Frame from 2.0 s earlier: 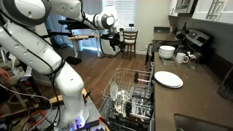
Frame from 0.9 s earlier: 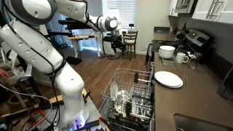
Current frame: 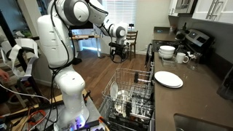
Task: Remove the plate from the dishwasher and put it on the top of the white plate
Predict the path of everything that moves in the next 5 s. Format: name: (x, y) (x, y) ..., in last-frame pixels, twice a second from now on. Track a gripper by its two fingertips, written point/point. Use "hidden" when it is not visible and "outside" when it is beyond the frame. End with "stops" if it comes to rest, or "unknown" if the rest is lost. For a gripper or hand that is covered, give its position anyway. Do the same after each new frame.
gripper: (121, 63)/(114, 60) (122, 67)/(115, 64) (124, 69)/(117, 67) (124, 72)/(116, 70) (123, 76)/(115, 74) (121, 81)/(114, 78) (120, 83)/(114, 81) (119, 83)/(115, 82) (120, 83)/(115, 81) (120, 84)/(114, 82) (118, 84)/(114, 83)

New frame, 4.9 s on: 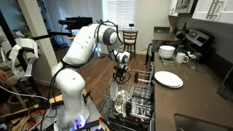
white plate: (114, 91) (114, 91) (115, 91) (114, 88) (113, 86) (114, 83) (116, 82) (119, 78) (121, 78) (123, 78) (125, 77)
gripper: (119, 84)/(114, 83) (118, 85)/(114, 84) (116, 84)/(115, 84) (116, 83)/(115, 82) (114, 78)/(114, 78) (115, 75)/(114, 74) (116, 73)/(116, 73) (118, 71)/(117, 71) (120, 70)/(120, 70) stops

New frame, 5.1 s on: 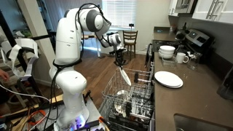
white plate: (126, 77) (131, 70) (134, 67) (134, 67) (134, 67) (134, 66) (134, 65) (134, 65) (137, 65) (140, 65) (143, 65)
gripper: (122, 70)/(121, 70) (125, 65)/(125, 65) (128, 63)/(127, 64) (128, 63)/(128, 64) (128, 63)/(128, 64) (128, 62)/(128, 63) (127, 61)/(127, 62) (127, 62)/(127, 63) (130, 62)/(129, 63) (134, 62)/(134, 62) (134, 63)/(134, 63)

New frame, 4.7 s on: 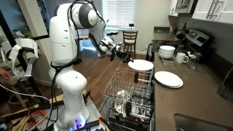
white plate: (141, 65) (145, 65) (149, 66) (153, 69) (157, 70) (157, 71) (158, 71) (160, 71) (162, 72) (164, 74) (166, 76)
gripper: (134, 62)/(133, 62) (136, 63)/(135, 63) (141, 63)/(141, 63) (145, 65)/(145, 65) (149, 66)/(148, 66) (148, 67)/(148, 67) (147, 68)/(147, 69) (150, 67)/(150, 67) (154, 68)/(153, 69) (155, 70)/(155, 70) (156, 71)/(156, 71)

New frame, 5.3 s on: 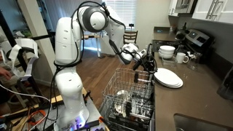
gripper: (157, 72)/(157, 72) (158, 72)/(158, 73) (159, 71)/(159, 72) (160, 70)/(159, 71) (161, 69)/(158, 71) (159, 68)/(155, 71) (156, 69)/(153, 71) (156, 68)/(152, 71) (154, 63)/(148, 68) (149, 59)/(143, 64) (146, 56)/(140, 61)

